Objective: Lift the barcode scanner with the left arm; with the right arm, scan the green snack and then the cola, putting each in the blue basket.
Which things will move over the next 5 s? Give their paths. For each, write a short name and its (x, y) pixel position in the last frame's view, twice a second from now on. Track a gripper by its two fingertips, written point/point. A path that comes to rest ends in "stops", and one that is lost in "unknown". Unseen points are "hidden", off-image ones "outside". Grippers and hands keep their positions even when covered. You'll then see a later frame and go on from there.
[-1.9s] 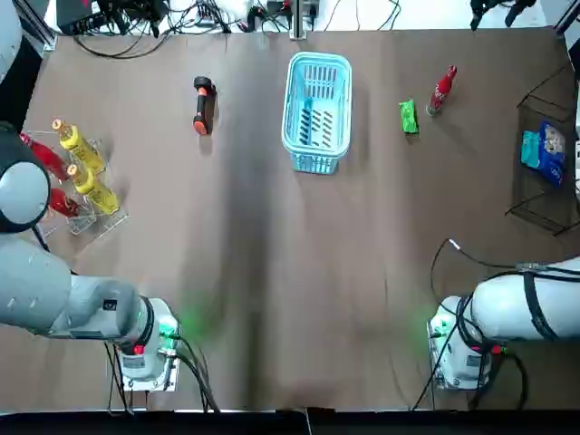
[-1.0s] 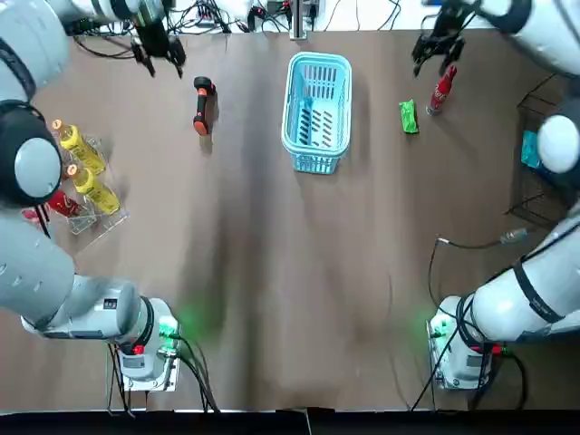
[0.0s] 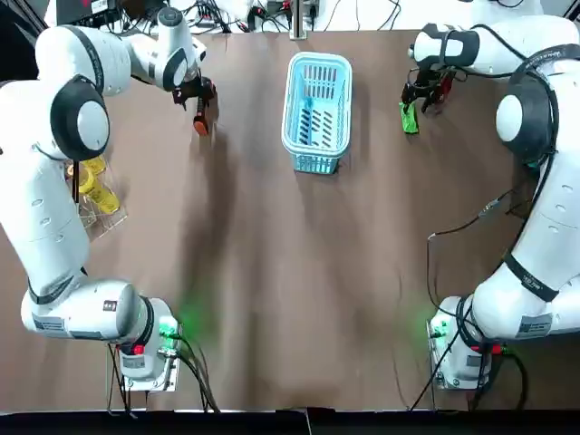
black and orange barcode scanner: (203, 105) (203, 105) (202, 106) (192, 87) (205, 57) (236, 34) (263, 38) (285, 42) (292, 48) (294, 51) (293, 54)
green snack packet: (409, 117) (410, 117) (408, 122) (392, 92) (380, 78) (358, 57) (333, 61) (314, 64) (314, 64) (315, 65) (318, 70)
left gripper: (185, 110)/(209, 108) (192, 111)/(207, 109) (197, 110)/(206, 108) (188, 90)/(197, 88) (198, 59)/(210, 56) (225, 39)/(238, 33) (250, 42)/(264, 35) (272, 46)/(286, 39) (279, 53)/(293, 46) (281, 56)/(296, 49) (280, 58)/(294, 52)
right gripper: (404, 112)/(423, 112) (405, 117)/(417, 118) (404, 121)/(411, 121) (390, 87)/(396, 90) (379, 71)/(386, 76) (358, 49)/(365, 56) (333, 53)/(341, 59) (314, 56)/(322, 63) (314, 56)/(322, 63) (315, 57)/(323, 63) (318, 63)/(326, 68)

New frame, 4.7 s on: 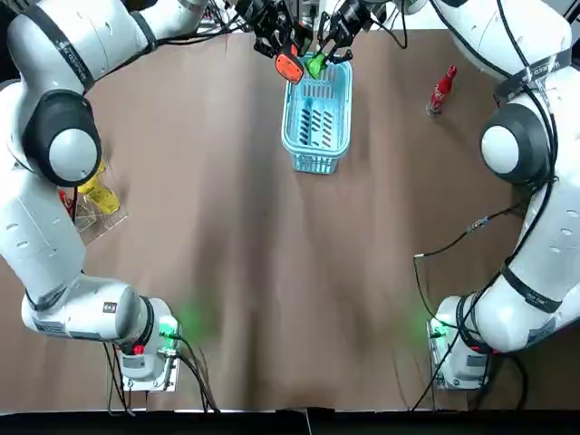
black and orange barcode scanner: (295, 53) (290, 56) (285, 59) stops
green snack packet: (315, 65) (321, 74) (325, 83) (321, 91) (319, 106) (321, 115) stops
left gripper: (283, 57)/(297, 51) (277, 60)/(292, 54) (273, 61)/(287, 56) stops
right gripper: (315, 57)/(324, 63) (320, 68)/(327, 72) (323, 78)/(330, 81) (318, 86)/(326, 88) (313, 81)/(330, 90) (329, 62)/(351, 76) (387, 44)/(411, 51) (430, 42)/(455, 43) (434, 63)/(457, 65) (438, 81)/(457, 82) (442, 81)/(455, 82)

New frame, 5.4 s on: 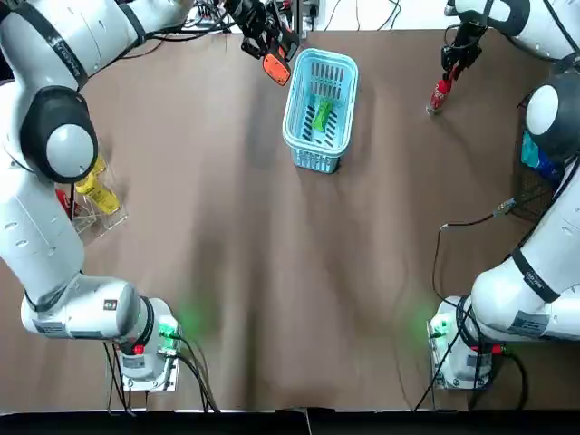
black and orange barcode scanner: (283, 56) (282, 55) (281, 54) (284, 54) (288, 54) (291, 55) (297, 60) (298, 59) (281, 62) (230, 60) (200, 82)
red cola bottle: (440, 92) (428, 82) (415, 73) (382, 66) (348, 58) (326, 53) (326, 52) (327, 52) (329, 56) (325, 101) (323, 123)
left gripper: (271, 59)/(285, 53) (270, 58)/(285, 53) (269, 57)/(284, 52) (272, 57)/(287, 51) (275, 56)/(290, 50) (279, 58)/(293, 51) (286, 63)/(300, 57) (286, 62)/(300, 56) (270, 64)/(284, 60) (220, 62)/(232, 58) (193, 83)/(203, 80)
right gripper: (446, 78)/(454, 79) (436, 66)/(445, 67) (427, 53)/(436, 55) (393, 46)/(403, 49) (360, 39)/(369, 42) (337, 34)/(347, 38) (337, 34)/(347, 38) (338, 34)/(348, 38) (339, 38)/(349, 42) (329, 84)/(339, 86) (323, 111)/(332, 113)

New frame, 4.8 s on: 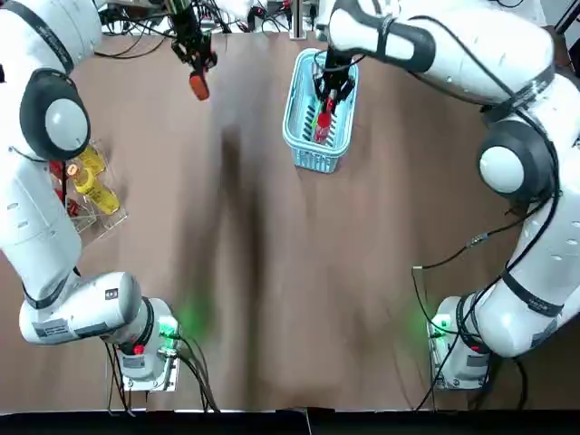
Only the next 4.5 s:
black and orange barcode scanner: (202, 73) (196, 95) (194, 110) stops
left gripper: (195, 74)/(206, 72) (190, 96)/(200, 94) (186, 108)/(200, 105) (176, 92)/(200, 91) (164, 65)/(191, 67) (150, 38)/(180, 42) (131, 29)/(163, 30) (125, 31)/(157, 31) stops
right gripper: (324, 109)/(333, 111) (321, 114)/(330, 116) (319, 117)/(328, 119) (317, 117)/(328, 119) (311, 113)/(331, 116) (316, 83)/(343, 87) (366, 35)/(396, 37) (407, 19)/(437, 17) (433, 12)/(464, 9) (448, 6)/(480, 5)

